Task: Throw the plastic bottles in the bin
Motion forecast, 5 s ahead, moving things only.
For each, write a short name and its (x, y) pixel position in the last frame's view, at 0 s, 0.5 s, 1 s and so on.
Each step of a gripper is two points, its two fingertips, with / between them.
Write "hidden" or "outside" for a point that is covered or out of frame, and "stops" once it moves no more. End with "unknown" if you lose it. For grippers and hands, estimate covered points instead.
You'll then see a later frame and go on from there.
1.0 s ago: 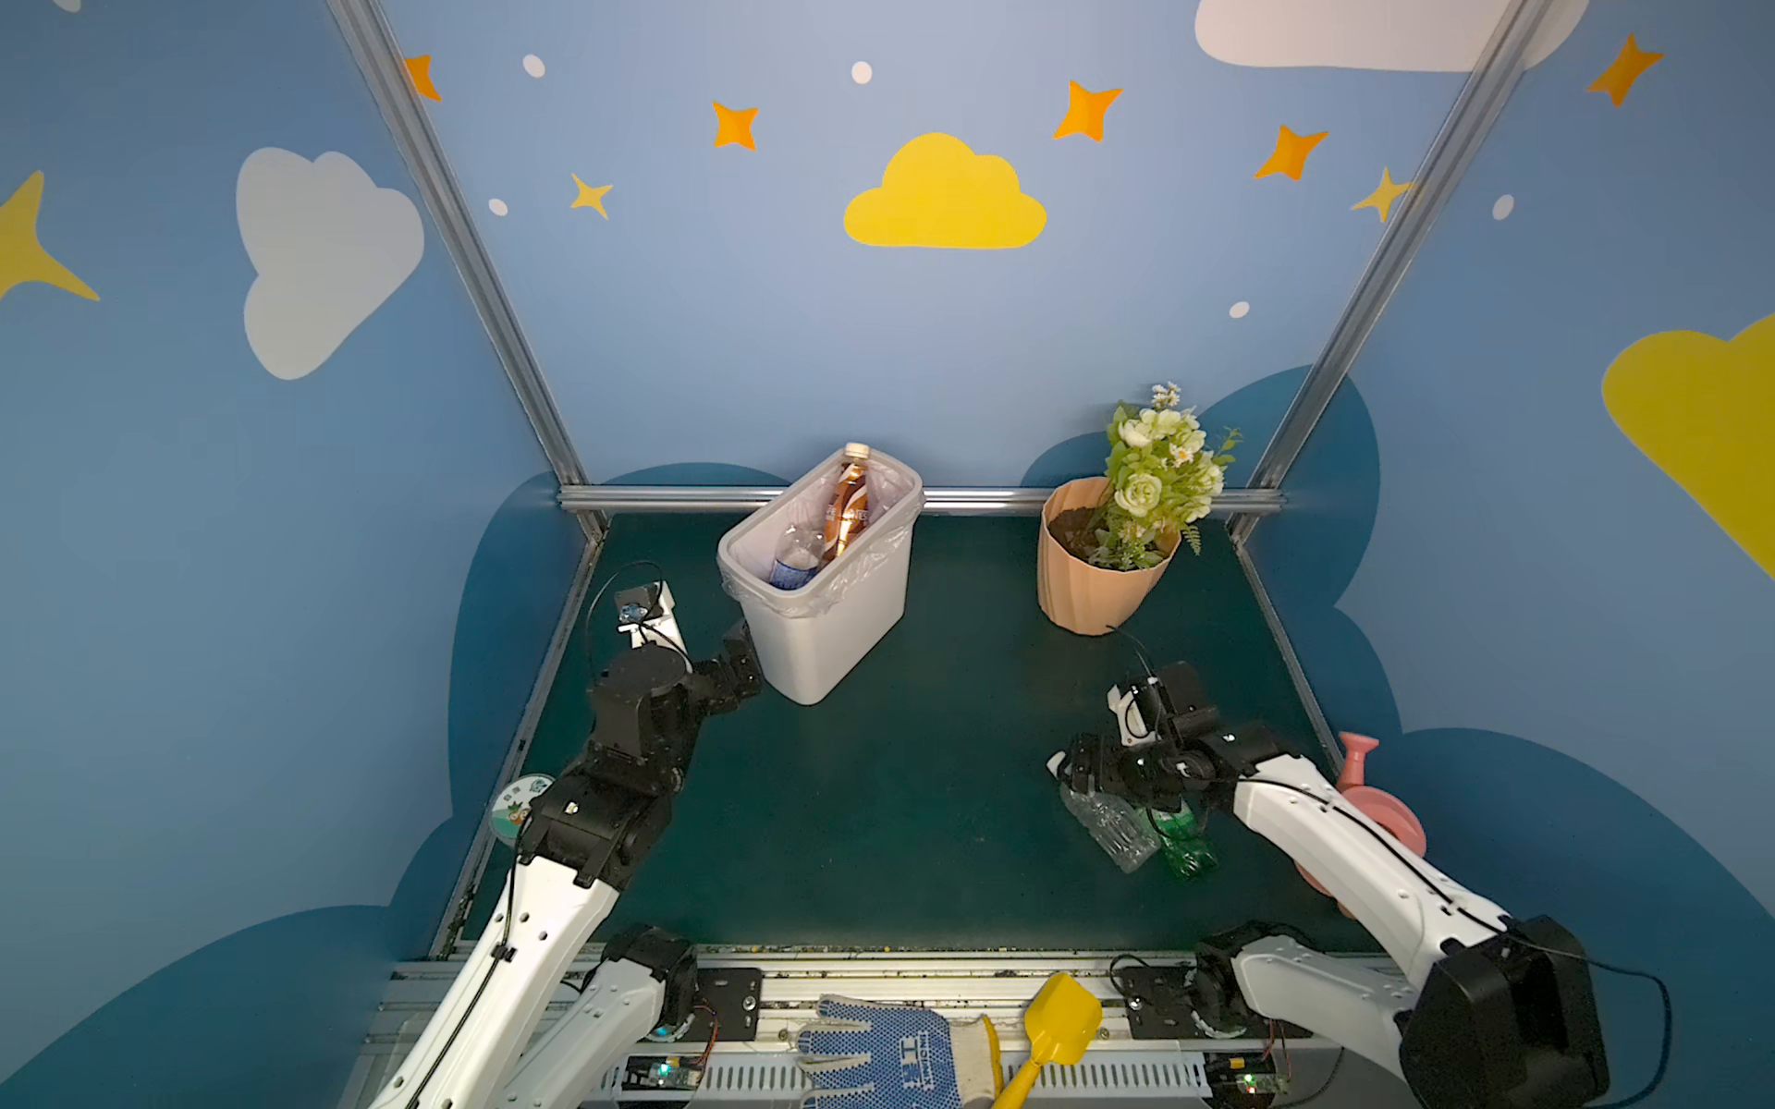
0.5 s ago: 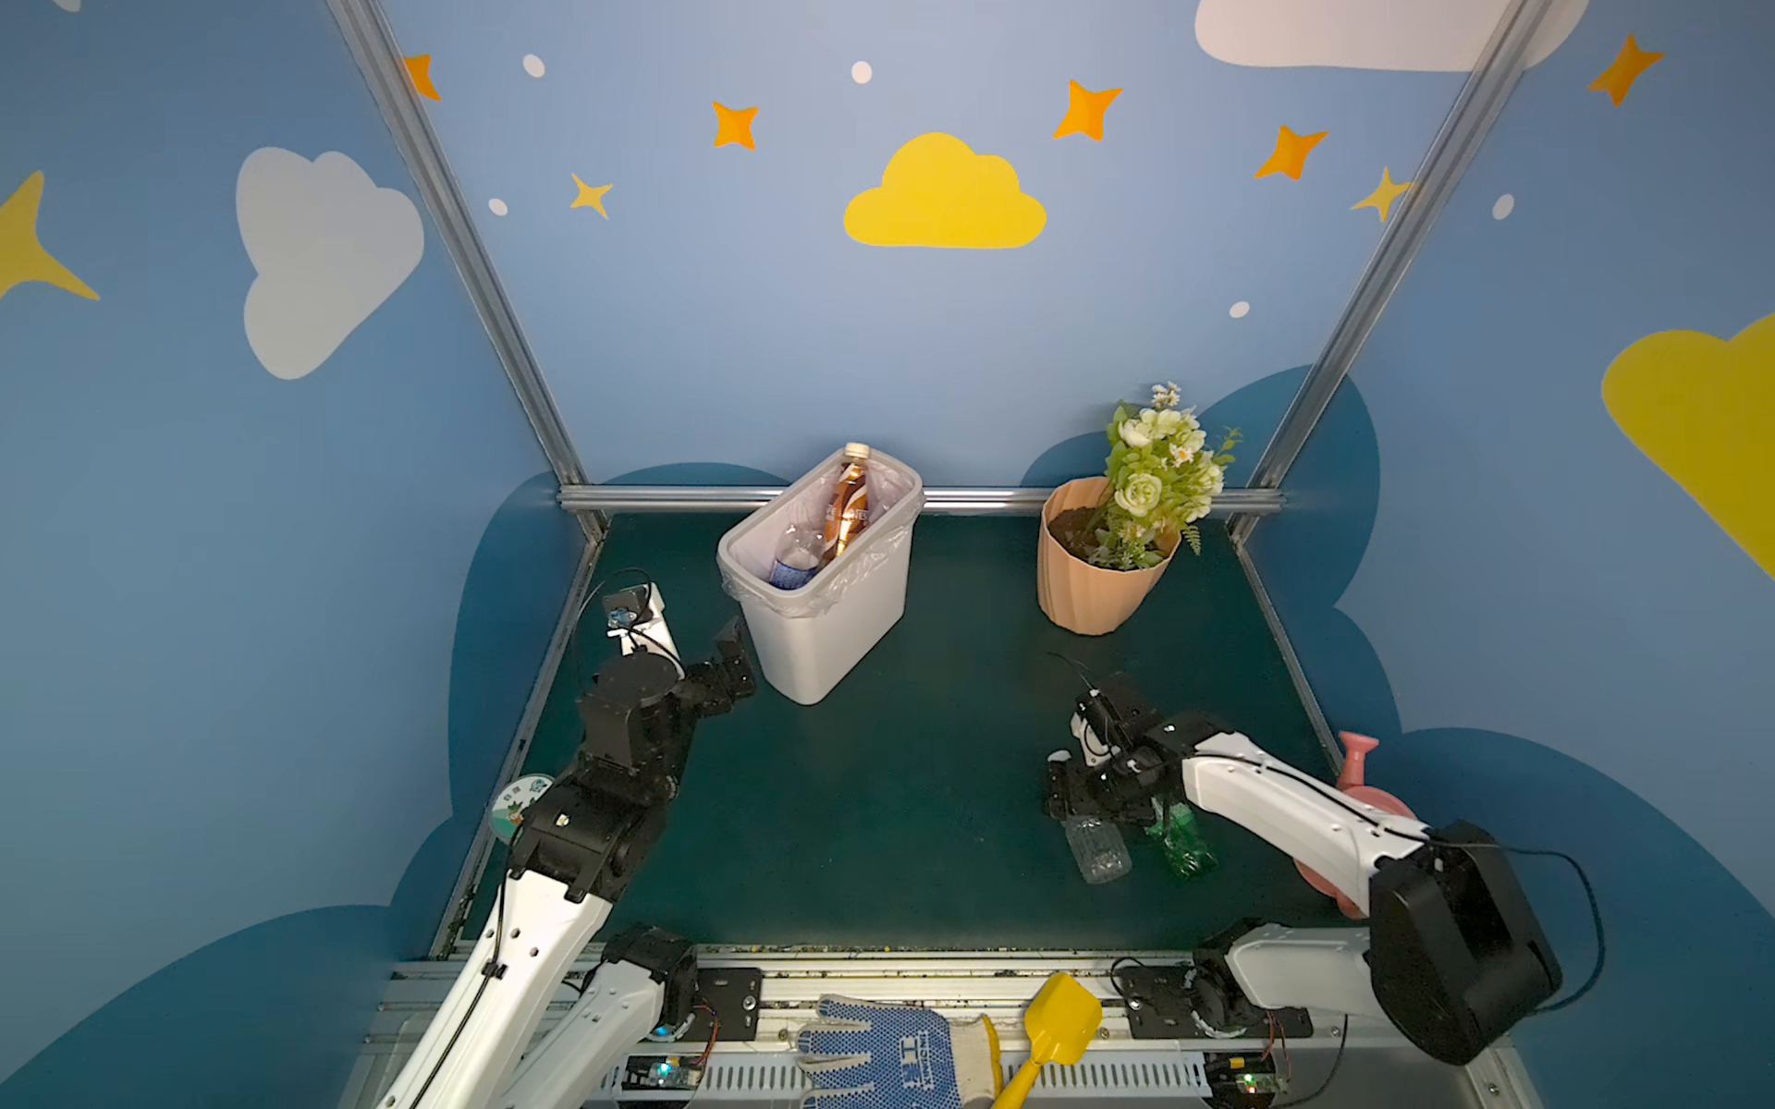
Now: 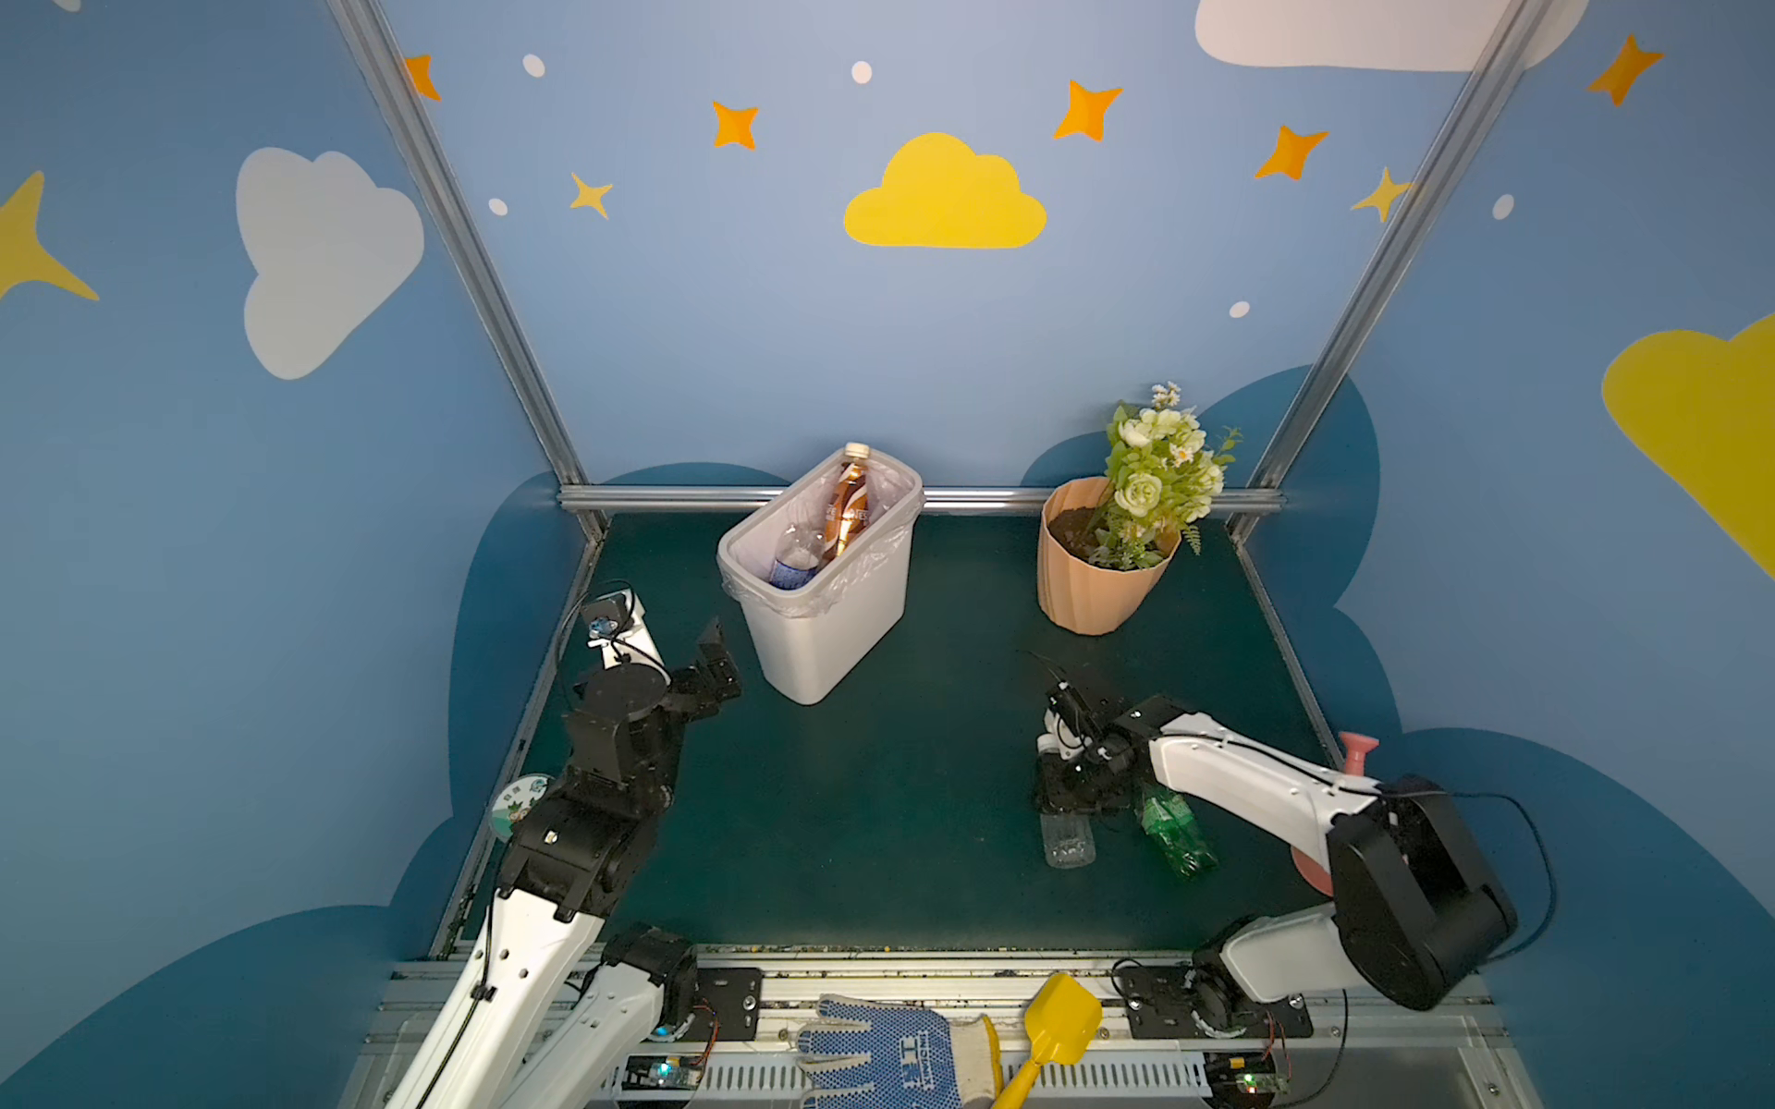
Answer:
clear plastic bottle: (1062, 810) (995, 551) (846, 475) (814, 530) stops
green plastic bottle: (1170, 821) (1170, 821) (1170, 821) (1170, 821) (1170, 821) (1149, 817) (1071, 785) (1071, 774) (1052, 766) (981, 729) (981, 732)
left gripper: (716, 624)/(738, 685) (685, 633)/(715, 689) (685, 636)/(712, 692) (694, 630)/(720, 688) (715, 622)/(735, 680) (724, 623)/(743, 681) (724, 629)/(743, 688) (800, 649)/(810, 706) (877, 680)/(883, 736) (890, 687)/(895, 732) (994, 685)/(994, 724)
right gripper: (1043, 760)/(1040, 807) (969, 531)/(996, 576) (857, 442)/(898, 487) (979, 427)/(1019, 486) (1113, 655)/(1109, 704) (1108, 739)/(1096, 782) (1009, 693)/(993, 732) (1031, 677)/(1020, 718) (1060, 739)/(1047, 781) (969, 725)/(952, 764) (1084, 713)/(1065, 747)

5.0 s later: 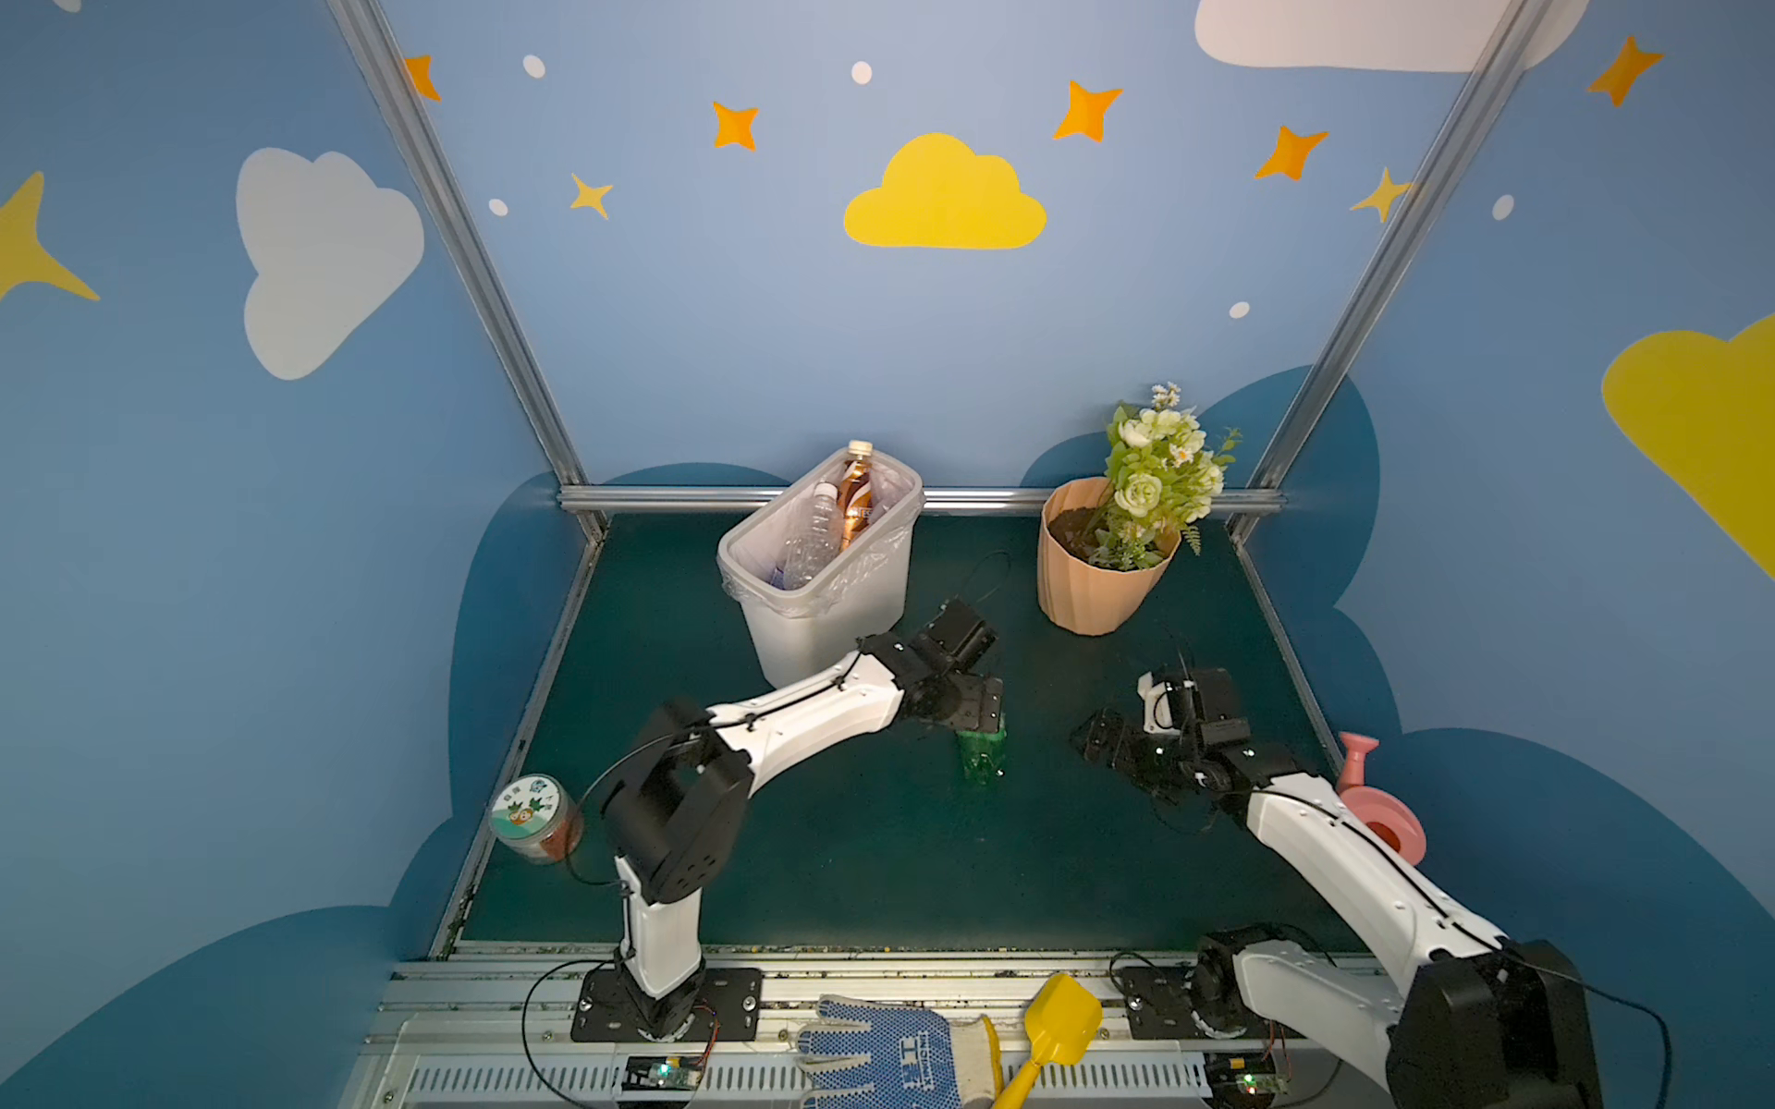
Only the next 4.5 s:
green plastic bottle: (982, 732) (981, 668) (980, 600) (917, 532) (832, 516) (814, 534) stops
left gripper: (1001, 685)/(1001, 724) (986, 647)/(997, 691) (966, 607)/(992, 647) (890, 558)/(928, 583) (807, 532)/(843, 563) (787, 563)/(809, 610) (696, 638)/(707, 684) (582, 747)/(604, 776) (632, 740)/(654, 773) (727, 674)/(741, 710)
right gripper: (1093, 713)/(1073, 746) (1104, 711)/(1083, 743) (1110, 710)/(1088, 739) (1104, 706)/(1081, 734) (1084, 696)/(1059, 726) (1084, 690)/(1059, 721) (1097, 674)/(1078, 711) (1125, 667)/(1118, 710) (1134, 687)/(1130, 725) (1123, 674)/(1120, 713)

